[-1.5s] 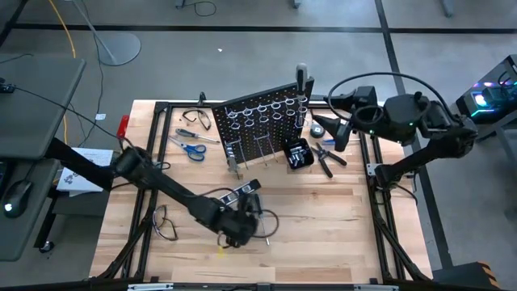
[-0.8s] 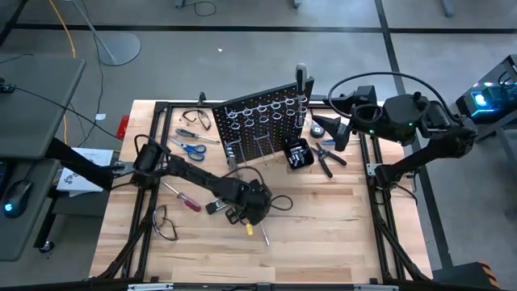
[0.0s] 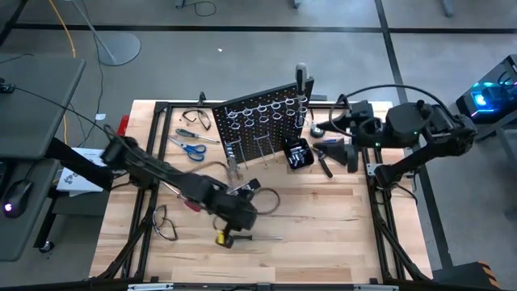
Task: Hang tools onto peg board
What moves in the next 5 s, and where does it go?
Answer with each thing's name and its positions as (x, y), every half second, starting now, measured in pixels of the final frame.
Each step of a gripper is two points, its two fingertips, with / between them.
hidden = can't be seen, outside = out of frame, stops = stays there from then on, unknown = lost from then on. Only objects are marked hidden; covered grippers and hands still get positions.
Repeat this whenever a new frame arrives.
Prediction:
gray and black screwdriver: (250, 238) hidden hidden hidden hidden (240, 199) (253, 197) (270, 193) (281, 188) (281, 194) (285, 201)
robot's left gripper: (250, 227)/(249, 227) (239, 240)/(238, 244) (237, 231)/(236, 245) (239, 231)/(240, 237) (234, 218)/(234, 225) (227, 199)/(227, 206) (249, 199)/(250, 205) (257, 198)/(258, 204) (264, 195)/(265, 201) (261, 202)/(262, 208) (256, 200)/(256, 210)
robot's right gripper: (312, 145)/(315, 128) (314, 148)/(319, 131) (317, 149)/(322, 131) (318, 148)/(324, 131) (314, 178)/(318, 161) (294, 209)/(296, 189) (274, 198)/(274, 179) (271, 196)/(271, 178) (268, 201)/(266, 183) (268, 198)/(267, 194) (274, 202)/(273, 198)

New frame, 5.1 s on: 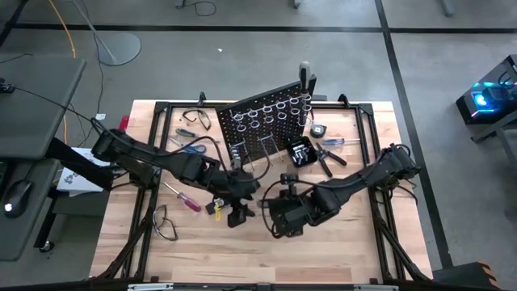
gray and black screwdriver: (287, 203) (287, 178) (290, 142) (303, 74) (301, 65) (295, 66) (292, 78) (291, 92) (291, 93) (288, 89) (284, 83)
black pegboard with hooks: (266, 122) (266, 122) (266, 122) (266, 122) (266, 122) (266, 122) (266, 122) (266, 122) (266, 122) (265, 115) (263, 106)
small black parts bin: (301, 152) hidden hidden (301, 152) (301, 152) (301, 152) (301, 152) (301, 152) (301, 152) (297, 151) (291, 150)
robot's left gripper: (251, 200)/(253, 214) (228, 215)/(231, 231) (225, 210)/(231, 225) (232, 194)/(240, 209) (232, 190)/(241, 204) (235, 185)/(243, 199) (235, 185)/(243, 199) (232, 180)/(239, 194) (196, 165)/(205, 177) (187, 151)/(195, 161) (185, 152)/(190, 164)
robot's right gripper: (278, 204)/(278, 200) (298, 211)/(298, 207) (272, 129)/(273, 127) (290, 58)/(292, 56) (292, 47)/(295, 45) (279, 54)/(282, 52) (277, 63)/(289, 57) (289, 64)/(303, 57) (309, 69)/(323, 60) (311, 79)/(325, 69) (312, 79)/(327, 70)

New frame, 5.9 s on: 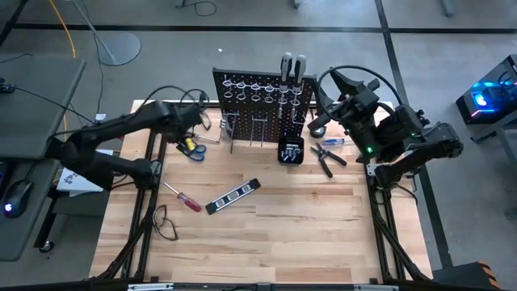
gray and black screwdriver: (196, 136) (196, 136) (196, 136) (196, 136) (192, 136) (184, 145) (201, 177) (223, 213) (259, 203) (263, 198) (264, 198)
robot's left gripper: (175, 136)/(183, 144) (176, 129)/(183, 136) (181, 126)/(183, 136) (186, 129)/(186, 138) (179, 136)/(179, 138) (172, 152)/(174, 155) (179, 195)/(180, 197) (203, 237)/(203, 238) (257, 218)/(258, 217) (264, 210)/(264, 209) (261, 213)/(261, 212)
robot's right gripper: (312, 79)/(328, 69) (313, 80)/(329, 71) (315, 80)/(331, 72) (318, 80)/(334, 73) (319, 79)/(335, 73) (319, 79)/(335, 73) (316, 93)/(332, 83) (288, 171)/(295, 154) (273, 194)/(275, 183) (272, 204)/(270, 193) (262, 202)/(259, 191)

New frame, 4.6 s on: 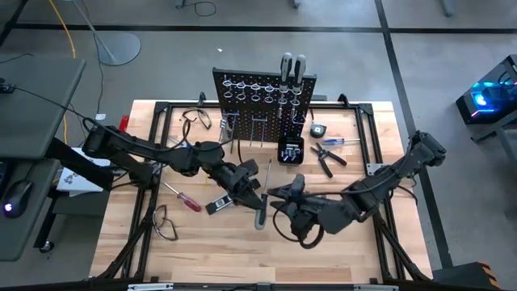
gray and black screwdriver: (264, 196) (264, 198) (264, 199) (271, 187) (292, 176) (293, 138) (288, 92) (284, 81) (281, 83) (274, 83) (268, 83)
robot's left gripper: (263, 211)/(263, 210) (261, 212)/(262, 211) (261, 212)/(262, 211) (269, 195)/(269, 193) (264, 162)/(262, 163) (233, 137)/(235, 143) stops
robot's right gripper: (270, 202)/(268, 191) (261, 203)/(257, 193) (256, 199)/(255, 195) (262, 188)/(263, 184) (283, 178)/(285, 173) (272, 110)/(274, 106) (272, 68)/(275, 65) (272, 61)/(276, 59) (264, 71)/(267, 68) (263, 74)/(274, 68) (267, 77)/(277, 70)

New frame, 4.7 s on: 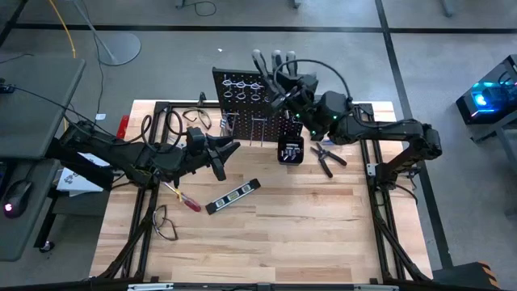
gray and black screwdriver: (280, 82) (282, 82) (283, 82) (284, 83) (284, 83) (284, 83) (284, 83) (284, 82) (285, 82) (287, 81) (292, 80)
gray and black screwdriver: (293, 83) (296, 85) (296, 86) (296, 86) (296, 86) (296, 86) (297, 85) (297, 85) (298, 84) (300, 84) (305, 83)
robot's left gripper: (235, 136)/(239, 141) (233, 134)/(237, 139) (228, 107)/(233, 113) (238, 72)/(243, 75) (243, 67)/(248, 68) (243, 60)/(248, 60) (244, 68)/(251, 71) (237, 64)/(248, 63) (244, 62)/(255, 60) (246, 61)/(257, 58) (253, 64)/(262, 62)
robot's right gripper: (262, 77)/(272, 71) (266, 81)/(276, 74) (265, 93)/(274, 79) (274, 108)/(285, 92) (283, 116)/(295, 100) stops

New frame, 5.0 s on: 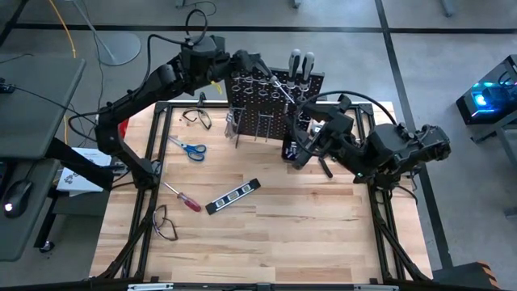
gray and black screwdriver: (292, 80) (301, 79) (301, 79) (301, 79) (301, 79) (302, 79) (302, 79) (303, 80) (304, 81) stops
gray and black screwdriver: (275, 82) (283, 81) (284, 81) (283, 80) (283, 80) (283, 80) (283, 80) stops
black pegboard with hooks: (272, 103) (280, 103) (280, 103) (280, 103) (280, 103) (281, 103) (281, 103) (282, 103) (283, 105) stops
gray and black screwdriver: (305, 83) (314, 82) (314, 82) (314, 82) (314, 82) (315, 82) (315, 82) (316, 82) (317, 84) stops
small black parts bin: (295, 149) (303, 148) (303, 148) (303, 148) (303, 148) (303, 148) (303, 148) (303, 148) (305, 150) stops
robot's left gripper: (253, 64)/(262, 62) (259, 60)/(264, 58) (261, 54)/(264, 53) (255, 45)/(255, 45) (253, 47)/(253, 47) (248, 57)/(248, 57) (249, 50)/(249, 50) (258, 55)/(258, 55) (264, 55)/(264, 55) stops
robot's right gripper: (283, 115)/(295, 101) (282, 117)/(294, 102) (281, 118)/(293, 103) (281, 118)/(293, 103) (282, 119)/(293, 104) (282, 118)/(293, 104) (282, 118)/(293, 103) (282, 119)/(293, 105) (296, 109)/(312, 99) (295, 125)/(304, 117) (300, 123)/(303, 120)

